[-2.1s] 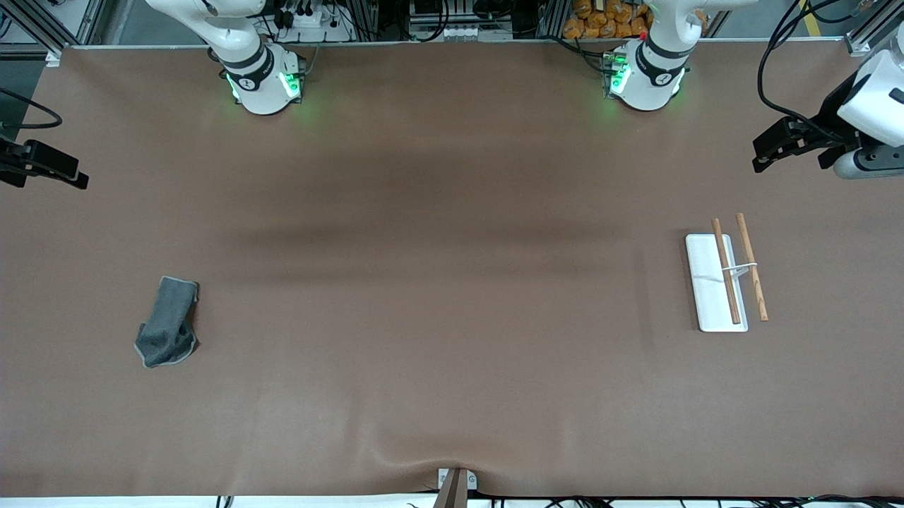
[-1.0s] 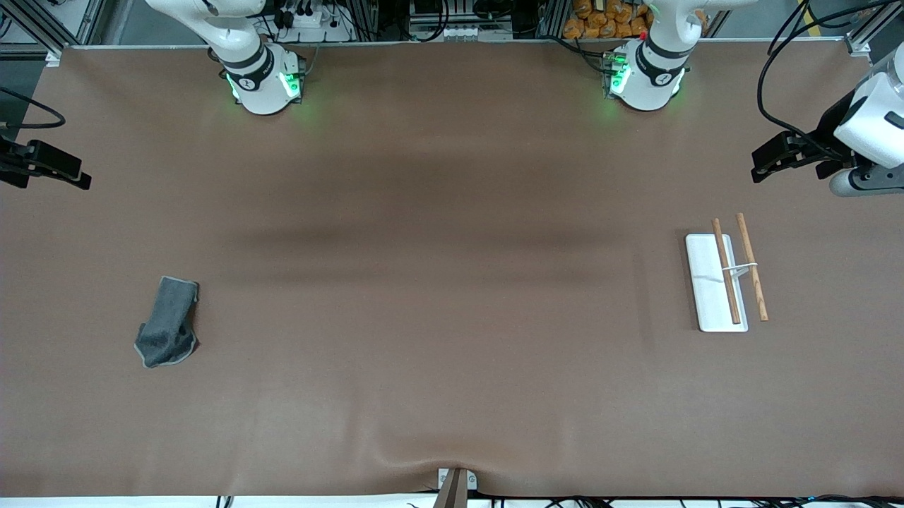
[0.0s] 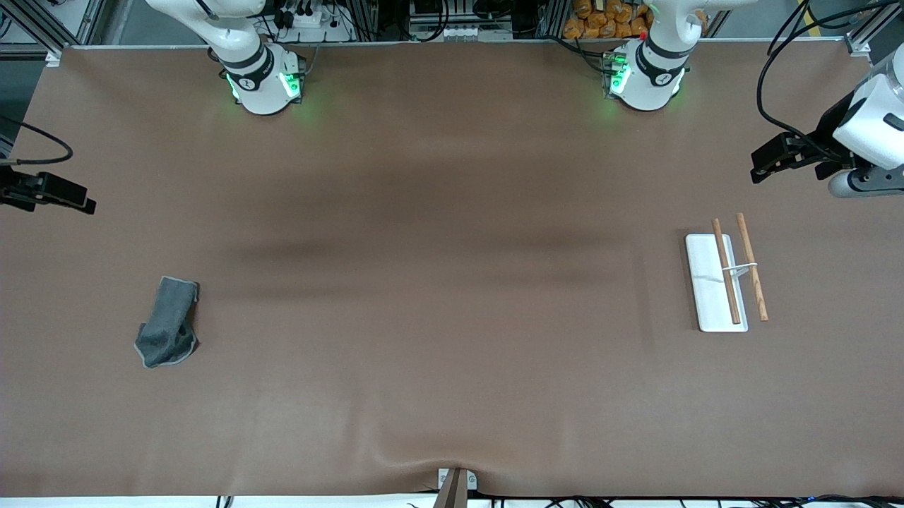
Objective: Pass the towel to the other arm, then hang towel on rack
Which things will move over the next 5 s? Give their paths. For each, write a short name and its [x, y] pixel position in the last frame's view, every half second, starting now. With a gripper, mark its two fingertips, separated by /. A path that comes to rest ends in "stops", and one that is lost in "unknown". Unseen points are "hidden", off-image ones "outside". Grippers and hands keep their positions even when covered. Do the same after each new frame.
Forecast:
dark grey towel: [168, 323] [168, 323] [168, 323] [168, 323] [168, 323] [168, 323] [168, 323] [169, 326] [193, 345] [254, 345] [334, 324]
robot's right gripper: [36, 206]/[91, 208] [55, 240]/[106, 245] [60, 273]/[105, 281] [79, 310]/[121, 315] [122, 328]/[159, 325] [136, 329]/[173, 325] [155, 331]/[170, 329] [167, 332]/[168, 332] [171, 338]/[172, 338] [218, 333]/[219, 333] [327, 314]/[328, 313]

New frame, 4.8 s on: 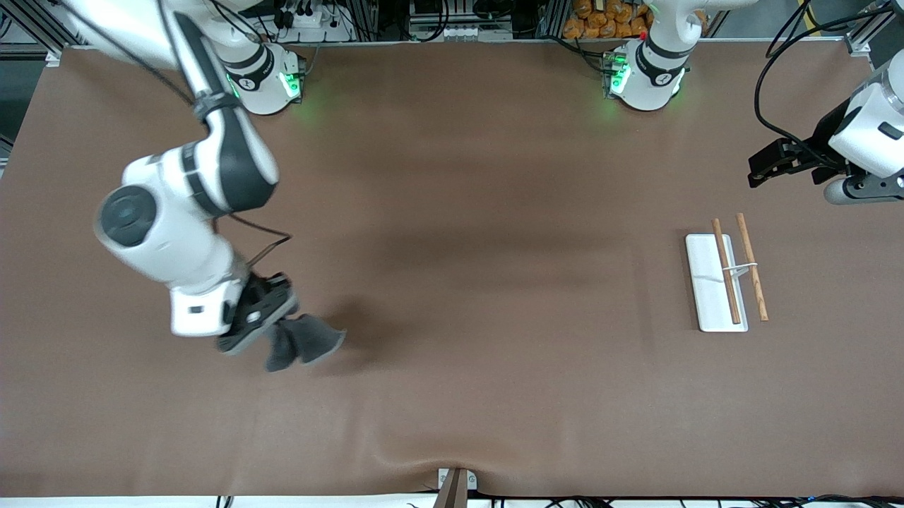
dark grey towel: [301, 340] [395, 295] [477, 255] [477, 255] [477, 255] [477, 256] [459, 273] [456, 278] [476, 262] [487, 253] [487, 253]
robot's left gripper: [753, 183]/[811, 179] [753, 183]/[811, 179] [752, 184]/[810, 180] [752, 184]/[810, 180] [752, 184]/[810, 180] [752, 184]/[810, 180] [707, 209]/[756, 208] [605, 256]/[645, 256] [547, 261]/[583, 242] [536, 272]/[564, 242] [530, 273]/[551, 238]
robot's right gripper: [281, 321]/[282, 320] [421, 275]/[422, 274] [470, 237]/[470, 236] [470, 237]/[470, 236] [469, 238]/[469, 237] [468, 239]/[469, 238] [451, 254]/[451, 253] [446, 263]/[447, 262] [463, 252]/[464, 251] [479, 237]/[479, 236] [479, 237]/[480, 236]

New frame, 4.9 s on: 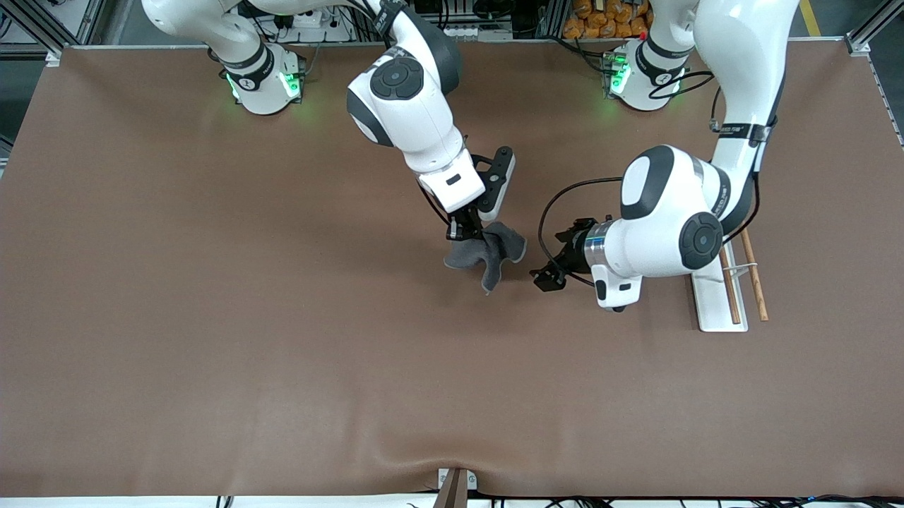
dark grey towel: [487, 253] [487, 252] [484, 250] [484, 249] [486, 247] [500, 247] [570, 250] [638, 253] [673, 253] [696, 254] [718, 255]
robot's left gripper: [534, 273]/[556, 239] [523, 264]/[540, 226] [514, 251]/[527, 221] [512, 242]/[517, 227] [514, 231]/[514, 230] [552, 229]/[552, 228] [585, 227]/[586, 226] [627, 225]/[627, 224] [688, 231]/[689, 231] [729, 237]/[730, 236] [763, 241]/[764, 241]
robot's right gripper: [479, 237]/[480, 236] [479, 237]/[479, 236] [479, 237]/[479, 236] [479, 237]/[480, 236] [479, 237]/[480, 236] [480, 236]/[481, 235] [475, 248]/[484, 222] [461, 257]/[476, 218] [368, 284]/[395, 244] [179, 278]/[223, 248] [85, 210]/[142, 205]

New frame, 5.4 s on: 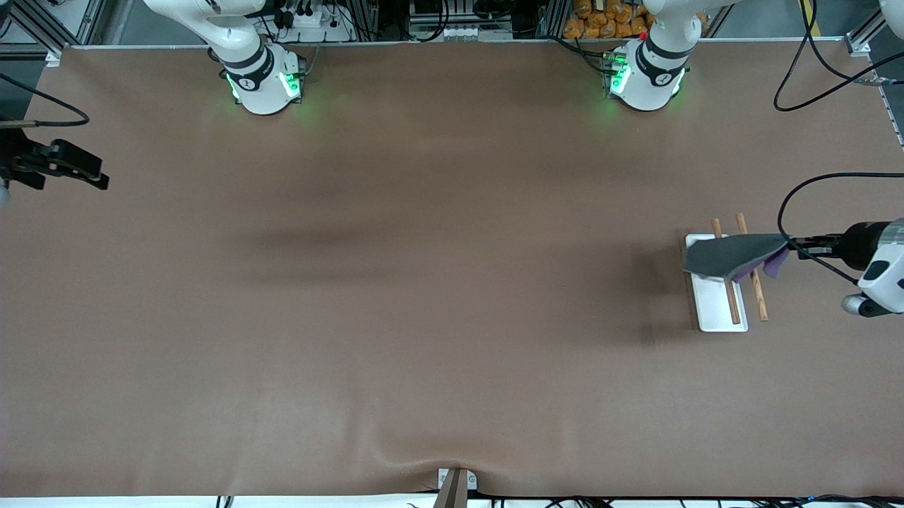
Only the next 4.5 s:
dark grey towel: [734, 255] [751, 261] [757, 262] [738, 265] [727, 267] stops
robot's left gripper: [791, 244]/[791, 244] [816, 248]/[816, 248] [826, 249]/[827, 249] [824, 250]/[835, 250] [827, 250]/[868, 248] [858, 230]/outside [852, 219]/outside [845, 205]/outside [817, 192]/[880, 192] [774, 160]/[833, 154]
robot's right gripper: [46, 184]/[105, 184] [38, 180]/[94, 184] [44, 179]/[99, 183] [41, 179]/[96, 184] [42, 180]/[97, 185] [36, 184]/[92, 189] [32, 185]/[89, 188] [26, 184]/[84, 188] stops

